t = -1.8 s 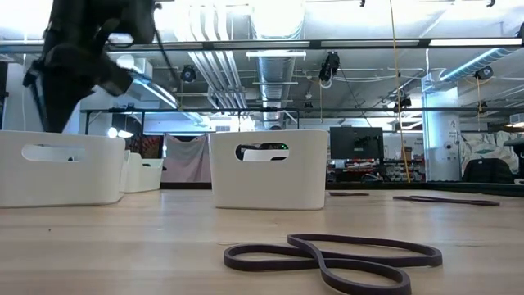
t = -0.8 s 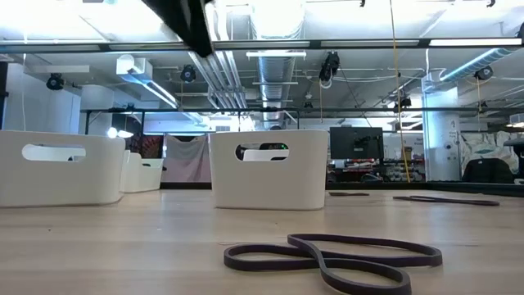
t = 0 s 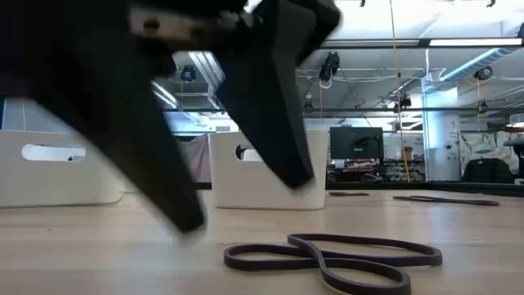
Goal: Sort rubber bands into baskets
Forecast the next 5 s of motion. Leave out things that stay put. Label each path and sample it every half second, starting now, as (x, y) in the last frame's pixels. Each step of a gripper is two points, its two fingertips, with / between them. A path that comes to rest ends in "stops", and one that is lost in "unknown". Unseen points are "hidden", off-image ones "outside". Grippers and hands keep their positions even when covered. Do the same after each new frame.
dark purple rubber band: (333, 262) (333, 255) (299, 243) (243, 228) hidden hidden hidden hidden hidden hidden hidden
robot's left gripper: (297, 179)/(211, 212) (327, 245)/(280, 276) (310, 270)/(288, 284) (261, 272)/(260, 272) (176, 122)/(176, 122) (92, 132)/(92, 132) (65, 178)/(66, 179) (128, 96)/(132, 84) (174, 18)/outside (168, 31)/(169, 13) (152, 44)/(150, 27)

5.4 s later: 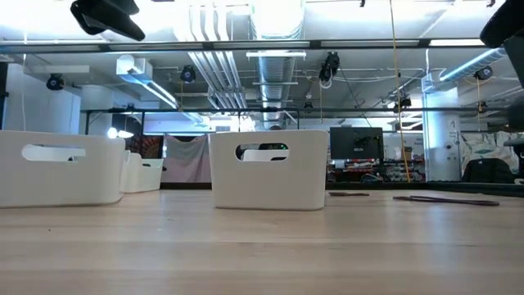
robot's left gripper: (143, 38)/(138, 17) (147, 39)/(144, 19) (168, 41)/(164, 20) (201, 87)/(205, 79) (222, 120)/(227, 112) (230, 150)/(232, 145) (246, 178)/(244, 178) (253, 190)/(249, 191) (250, 196)/(247, 197) (239, 199)/(239, 199) (218, 157)/(218, 157)
robot's right gripper: outside outside (370, 39)/(370, 39) (262, 100)/(262, 100) (256, 163)/(256, 163) (256, 151)/(263, 156) (268, 70)/(279, 81) (277, 54)/(289, 64) (277, 58)/(289, 67) (280, 58)/(292, 67) (289, 46)/(299, 55)

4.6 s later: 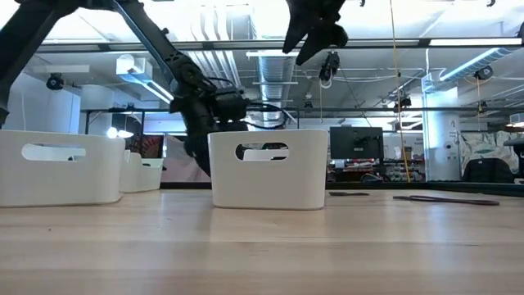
dark purple rubber band: (349, 194) (349, 194) (349, 194) (349, 194) (349, 194) (348, 194) hidden hidden (174, 56) (167, 145) (161, 234)
robot's left gripper: (231, 196)/(231, 196) (212, 145)/(212, 145) (130, 75)/(130, 75) (61, 121)/(61, 121) (68, 142)/(69, 134) (78, 140)/(78, 130) (85, 135)/(84, 123) (111, 95)/(106, 79) (89, 72)/(84, 50) (101, 41)/(86, 11) (98, 82)/(73, 50)
robot's right gripper: (284, 56)/(296, 65) (289, 46)/(299, 55) (287, 45)/(296, 54) (295, 110)/(305, 113) (331, 182)/(353, 184) (328, 199)/(340, 199) (321, 168)/(321, 168) (231, 76)/(231, 76) (183, 14)/(183, 14) (178, 120)/(178, 120) (178, 144)/(218, 172)

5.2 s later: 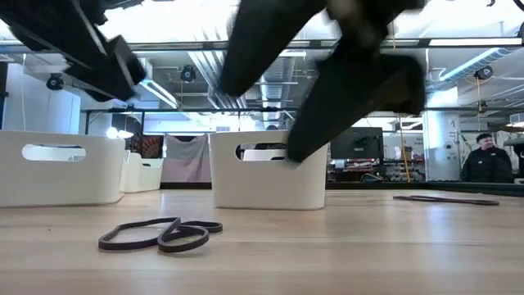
dark purple rubber band: (161, 234) (157, 231) (145, 225) (122, 199) (78, 124) (69, 128) hidden hidden hidden hidden hidden
dark purple rubber band: (446, 200) (446, 200) (446, 200) (446, 200) (446, 200) (446, 200) (446, 200) (446, 200) (443, 199) (430, 193) (373, 196)
robot's left gripper: (125, 97)/(99, 68) (185, 171)/(158, 164) (186, 252)/(177, 261) (117, 250)/(115, 251) (93, 92)/(93, 92) (67, 135)/(67, 135) (81, 159)/(85, 160) (95, 137)/(103, 133) (91, 142)/(99, 139) (107, 138)/(114, 132) (128, 111)/(134, 100)
robot's right gripper: (210, 89)/(262, 139) (334, 16)/(379, 86) (370, 16)/(414, 86) outside/(407, 37) outside outside (341, 75)/(367, 76) (397, 169)/(421, 165) (418, 205)/(432, 204) (413, 194)/(413, 194) (360, 125)/(360, 125)

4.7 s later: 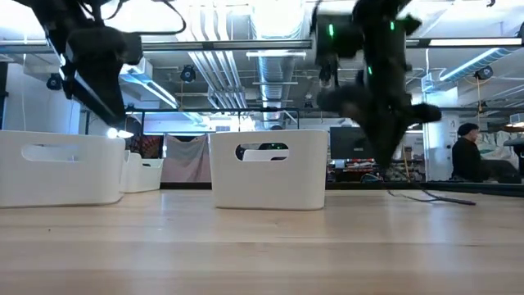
dark purple rubber band: (424, 190) (340, 200) (255, 211) (226, 221) (232, 227) (240, 235) (248, 243) (248, 247) (108, 133) hidden hidden
robot's left gripper: (116, 130)/(122, 123) (132, 101)/(137, 88) (101, 64)/(83, 29) (88, 69)/(13, 10) (160, 179)/(88, 189) (187, 232)/(154, 252) (191, 230)/(174, 236) (171, 235)/(170, 235) (127, 85)/(127, 85) (67, 41)/(67, 41) (68, 102)/(68, 102)
robot's right gripper: (387, 170)/(387, 170) (336, 82)/(336, 82) (193, 58)/(193, 58) (132, 129)/(132, 129) (180, 129)/(180, 129) (203, 151)/(204, 151) (231, 182)/(237, 184) (212, 132)/(250, 156) outside (422, 43)/(440, 60) outside

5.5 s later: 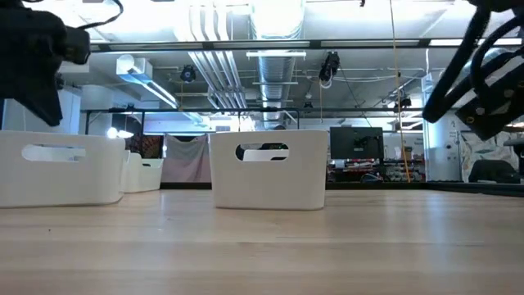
dark purple rubber band: hidden hidden (340, 94) (255, 89) (303, 179) (379, 226) (390, 233) (391, 234) (341, 222) (227, 174) (105, 110)
robot's left gripper: (56, 127)/(58, 124) (89, 56)/(88, 39) (115, 20)/outside (116, 1)/outside (161, 33)/outside (262, 77)/(252, 37) (357, 173)/(375, 177) (350, 245)/(369, 266) (345, 258)/(346, 258) (206, 138)/(206, 138) (105, 107)/(105, 107)
robot's right gripper: outside outside outside (216, 35)/(216, 35) (274, 99)/(274, 99) (371, 200)/(371, 200) (380, 200)/(380, 200) (372, 193)/(372, 193) (397, 185)/(400, 192) (402, 33)/(417, 75) (338, 41)/(354, 59)

